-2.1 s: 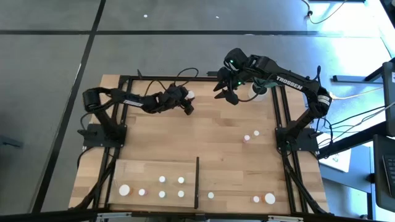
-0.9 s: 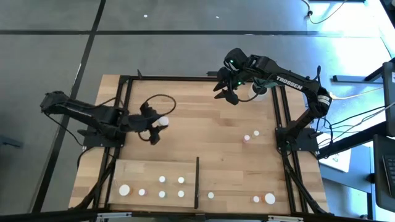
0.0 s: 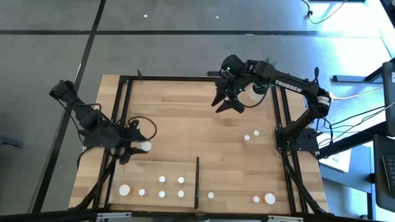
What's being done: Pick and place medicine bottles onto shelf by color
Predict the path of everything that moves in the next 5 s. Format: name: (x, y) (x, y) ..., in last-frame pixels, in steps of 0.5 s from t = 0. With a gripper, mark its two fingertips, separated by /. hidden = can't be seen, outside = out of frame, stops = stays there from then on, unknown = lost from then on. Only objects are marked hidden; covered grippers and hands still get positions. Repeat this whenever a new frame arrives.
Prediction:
large amber bottle with white cap: (147, 147) (140, 156) (139, 161) (137, 166) (136, 166) (135, 167) (134, 170) (138, 168) (142, 165) (149, 163) (149, 166)
robot's left gripper: (150, 144)/(148, 152) (144, 153)/(140, 162) (143, 158)/(138, 166) (140, 165)/(134, 172) (140, 165)/(134, 172) (139, 166)/(132, 173) (137, 170)/(129, 177) (140, 168)/(133, 175) (148, 160)/(143, 168) (154, 161)/(150, 169) (154, 164)/(149, 172)
robot's right gripper: (216, 113)/(212, 107) (216, 122)/(211, 117) (215, 123)/(210, 117) (215, 125)/(210, 119) (213, 122)/(209, 116) (212, 119)/(209, 112) stops

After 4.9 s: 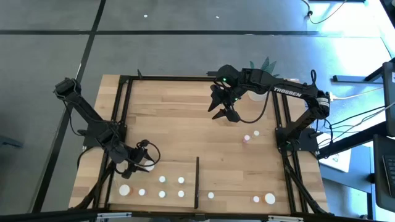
robot's left gripper: (153, 164)/(149, 172) (154, 163)/(149, 173) (153, 166)/(145, 179) (160, 153)/(153, 168) (163, 150)/(158, 164) (164, 154)/(158, 167) (160, 155)/(155, 168) (154, 156)/(149, 169) (149, 158)/(144, 171) (147, 159)/(142, 172) (150, 157)/(145, 170)

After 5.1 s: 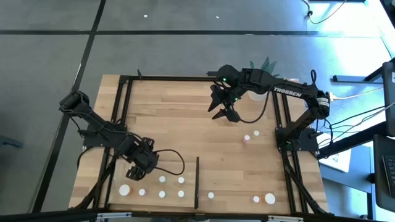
robot's left gripper: (150, 157)/(144, 170) (147, 156)/(142, 169) (143, 159)/(139, 172) (139, 160)/(135, 173) (145, 156)/(142, 169) (151, 143)/(151, 157) (157, 125)/(159, 139) (159, 121)/(161, 134) (160, 117)/(162, 130) (160, 119)/(162, 133) (161, 121)/(161, 135)
robot's right gripper: (212, 119)/(209, 112) (212, 119)/(209, 112) (212, 119)/(209, 112) (212, 119)/(209, 112) (211, 118)/(208, 111) (223, 118)/(219, 110) (241, 120)/(240, 113) (240, 147)/(238, 139) (229, 168)/(228, 160) (222, 177)/(220, 168) (222, 180)/(219, 171)

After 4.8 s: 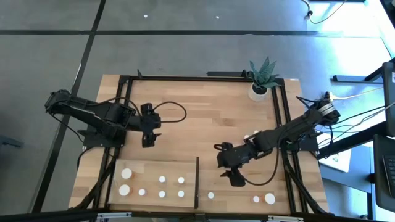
small white-capped bottle: (210, 195) (210, 195) (210, 195) (210, 195) (210, 195) (210, 195) (210, 195) (210, 195) (211, 194) (216, 182) (214, 151)
robot's left gripper: (160, 120)/(162, 134) (161, 121)/(161, 135) (162, 123)/(162, 137) (166, 132)/(163, 146) stops
robot's right gripper: (221, 177)/(219, 168) (217, 188)/(214, 179) (216, 198)/(212, 189) (213, 200)/(209, 192) (213, 199)/(209, 191) (212, 200)/(207, 192) (210, 200)/(206, 192) (210, 198)/(207, 194) (210, 197)/(208, 192) (214, 185)/(213, 179) (212, 153)/(213, 147)

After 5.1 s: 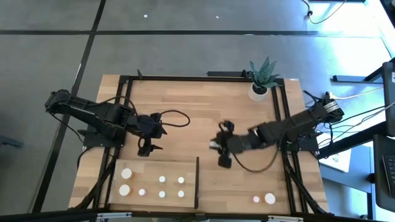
small white-capped bottle: (214, 145) (202, 123) (194, 128) (190, 131) stops
robot's left gripper: (167, 135)/(163, 148) (167, 135)/(163, 148) (167, 135)/(163, 148) (167, 135)/(163, 148) (167, 135)/(163, 148) (167, 135)/(163, 148) (167, 135)/(163, 148) (167, 134)/(163, 148) (175, 135)/(173, 149) (186, 133)/(187, 145) (190, 127)/(193, 139)
robot's right gripper: (210, 147)/(211, 141) (198, 125)/(200, 120) (189, 130)/(190, 125) (188, 133)/(189, 128) (189, 133)/(189, 129) (188, 134)/(189, 129) (187, 135)/(189, 127) (186, 134)/(188, 125) (193, 140)/(193, 129) (204, 154)/(201, 143) (206, 160)/(203, 148)

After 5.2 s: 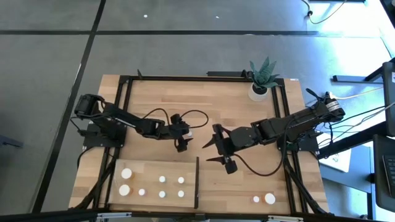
small white-capped bottle: (189, 134) (189, 134) (189, 134) (189, 135) (188, 136) (186, 136) (185, 137) (176, 145) (163, 161) (161, 166) (162, 168)
robot's left gripper: (190, 126)/(193, 138) (190, 126)/(192, 138) (190, 128)/(192, 137) (189, 131)/(191, 137) (190, 133)/(191, 137) (190, 133)/(191, 137) (190, 134)/(191, 138) (178, 142)/(178, 147) (166, 161)/(165, 166) (164, 165)/(163, 170) (165, 166)/(164, 171)

